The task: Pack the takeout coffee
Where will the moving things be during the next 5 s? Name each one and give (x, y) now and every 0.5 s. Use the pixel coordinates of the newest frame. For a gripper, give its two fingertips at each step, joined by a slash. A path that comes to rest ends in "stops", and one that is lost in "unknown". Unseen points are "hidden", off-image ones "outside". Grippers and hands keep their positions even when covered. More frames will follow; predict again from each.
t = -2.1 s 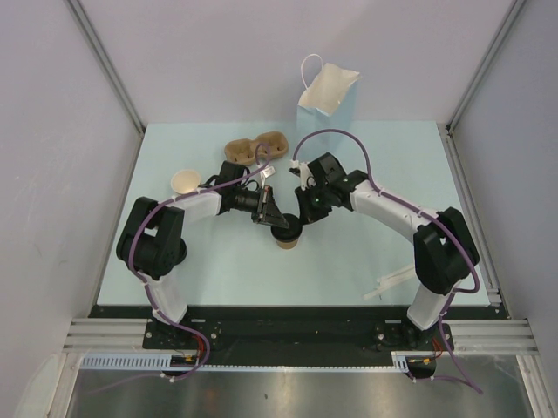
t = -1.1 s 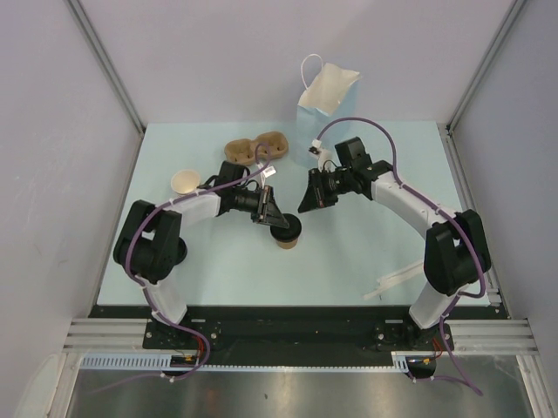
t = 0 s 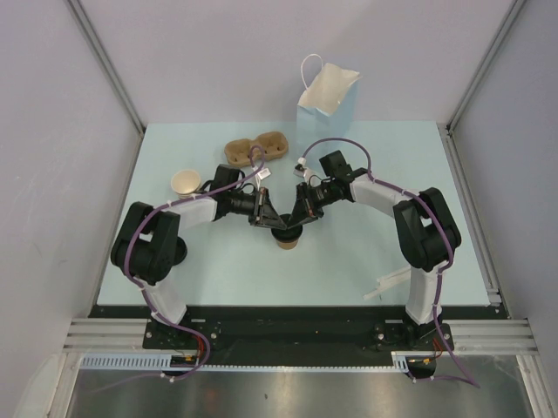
coffee cup with black lid: (287, 232) (287, 232) (287, 232) (287, 232) (287, 232) (287, 232) (287, 232) (286, 233) (274, 222) (251, 204) (230, 194)
robot's left gripper: (286, 228)/(286, 228) (276, 208)/(285, 210) (280, 200)/(296, 222) (281, 213)/(296, 235) (283, 215)/(296, 236) (284, 217)/(294, 234) (283, 217)/(294, 236) (282, 219)/(292, 235) (271, 208)/(282, 220) (230, 184)/(246, 194) (223, 183)/(240, 192)
robot's right gripper: (287, 227)/(288, 227) (288, 209)/(291, 210) (315, 188)/(329, 192) (322, 187)/(338, 190) stops

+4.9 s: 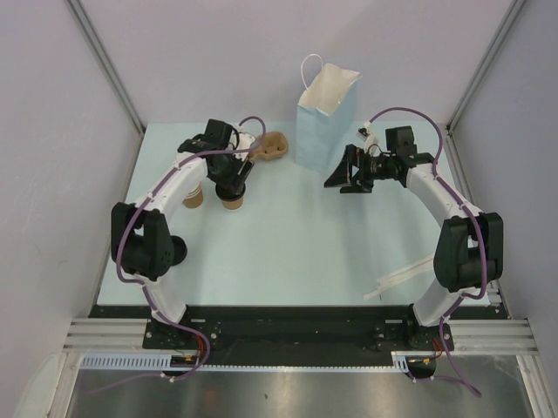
robot's left gripper: (223, 181)/(240, 191) (220, 185)/(238, 194) (222, 155)/(244, 168) (246, 144)/(254, 150) (251, 151)/(257, 154) (254, 156)/(259, 158) (254, 156)/(257, 157) (255, 155)/(255, 155) (250, 149)/(250, 149) (246, 153)/(246, 153) (247, 163)/(247, 163)

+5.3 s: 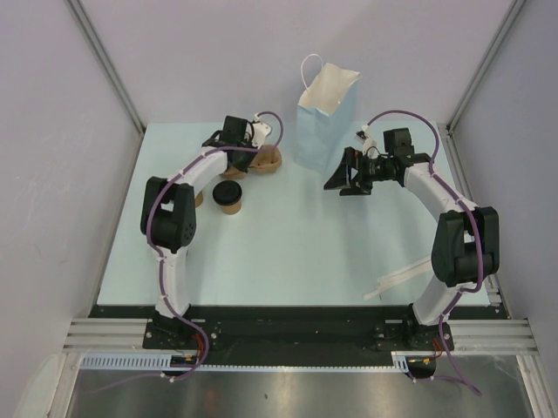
brown pulp cup carrier: (251, 161) (250, 163) (250, 163) (249, 162) (248, 161) (245, 157) (241, 148) (226, 145) (234, 215) (232, 240) (231, 241)
robot's left gripper: (247, 164)/(249, 166) (248, 161)/(252, 164) (247, 168)/(252, 172) (246, 165)/(250, 168) (249, 167)/(249, 167) (245, 162)/(245, 162) (240, 151)/(240, 151) (223, 144)/(223, 144) (230, 234)/(230, 234) (231, 246)/(231, 246) (228, 224)/(243, 249)
robot's right gripper: (325, 187)/(340, 193) (325, 187)/(340, 193) (325, 187)/(340, 193) (325, 187)/(340, 193) (325, 187)/(340, 193) (325, 187)/(339, 193) (325, 187)/(339, 193) (329, 183)/(344, 188) (339, 178)/(354, 180) (361, 163)/(379, 165) (368, 115)/(392, 118)

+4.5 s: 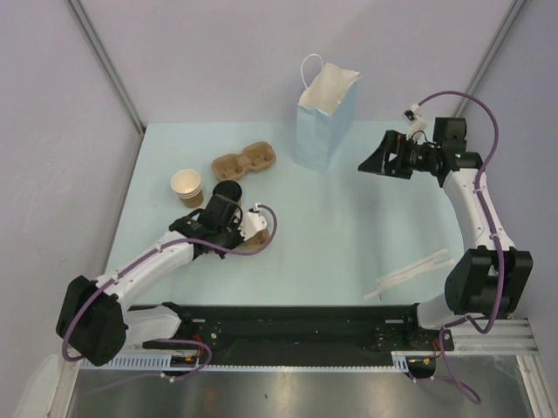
light blue paper bag: (326, 118) (326, 118) (326, 118) (323, 121) (325, 141) (333, 184) (317, 211) (326, 223) (333, 227) stops
robot's left gripper: (231, 245)/(231, 245) (226, 230)/(241, 255) (226, 211)/(244, 237) (222, 205)/(241, 229) (216, 202)/(238, 226) (209, 190)/(234, 209) (204, 192)/(229, 205) (186, 214)/(210, 215) (191, 221)/(213, 220) (191, 223)/(214, 222) (188, 227)/(210, 224)
robot's right gripper: (359, 168)/(376, 171) (369, 121)/(392, 124) (343, 91)/(366, 98) (338, 85)/(345, 88) (336, 91)/(336, 91) (328, 129)/(328, 129) (333, 178)/(333, 178) (345, 208)/(347, 207) (350, 220)/(362, 218) (379, 198)/(399, 193) (355, 169)/(368, 155)

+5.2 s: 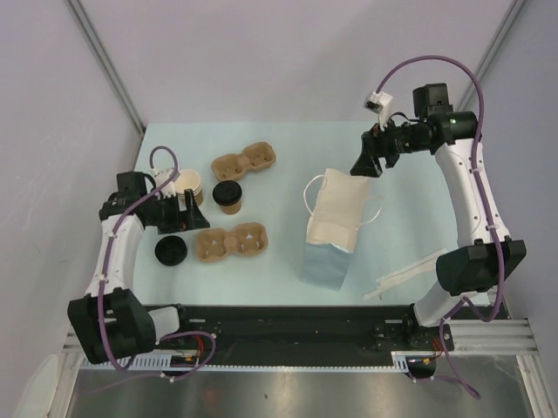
brown pulp cup carrier: (231, 242) (231, 242) (231, 242) (239, 251) (249, 257) (252, 262) stops
robot's left gripper: (187, 228)/(208, 225) (191, 239)/(206, 234) (193, 245)/(206, 240) (207, 242)/(207, 242) (225, 229)/(225, 229) (244, 228)/(244, 228) (231, 220)/(241, 230) (234, 224)/(240, 230) (234, 225)/(240, 231) (236, 233)/(237, 233) (234, 227)/(234, 227)
robot's right gripper: (352, 172)/(363, 158) (346, 179)/(354, 168) (346, 180)/(351, 171) (345, 180)/(350, 172) (345, 180)/(350, 172) (345, 180)/(351, 172) (347, 179)/(353, 171) (348, 180)/(355, 171) (349, 178)/(358, 168) (347, 181)/(355, 170) (343, 184)/(353, 171)

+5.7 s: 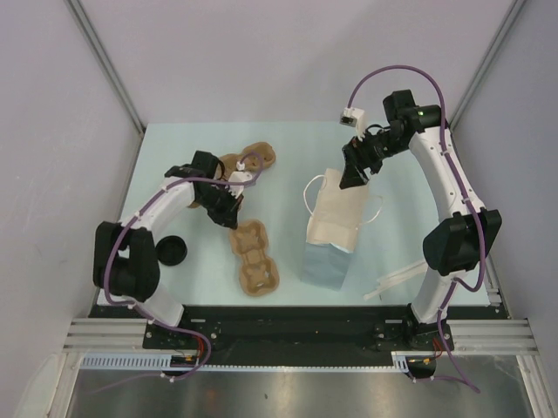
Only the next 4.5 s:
brown pulp cup carrier: (254, 258) (254, 262) (255, 261) (253, 223) (262, 158) (295, 143) (324, 170) (323, 200) (313, 226) (310, 233)
light blue paper bag: (334, 228) (334, 228) (334, 228) (333, 228) (330, 225) (329, 223) (328, 223) (323, 222) (317, 224) (314, 227)
robot's left gripper: (237, 227)/(237, 227) (238, 232)/(241, 235) (241, 234)/(241, 234) (238, 202)/(238, 202) (214, 113)/(214, 113) (263, 103)/(263, 103) (304, 134)/(304, 134) (316, 174)/(316, 174) (312, 195)/(312, 195) (311, 207)/(311, 207)
robot's right gripper: (341, 186)/(351, 172) (341, 187)/(351, 172) (341, 186)/(351, 172) (347, 180)/(348, 178) (341, 179)/(341, 179) (337, 178)/(337, 178) (336, 177)/(336, 177) (335, 177)/(335, 177) (331, 179)/(331, 179) (327, 184)/(327, 184)

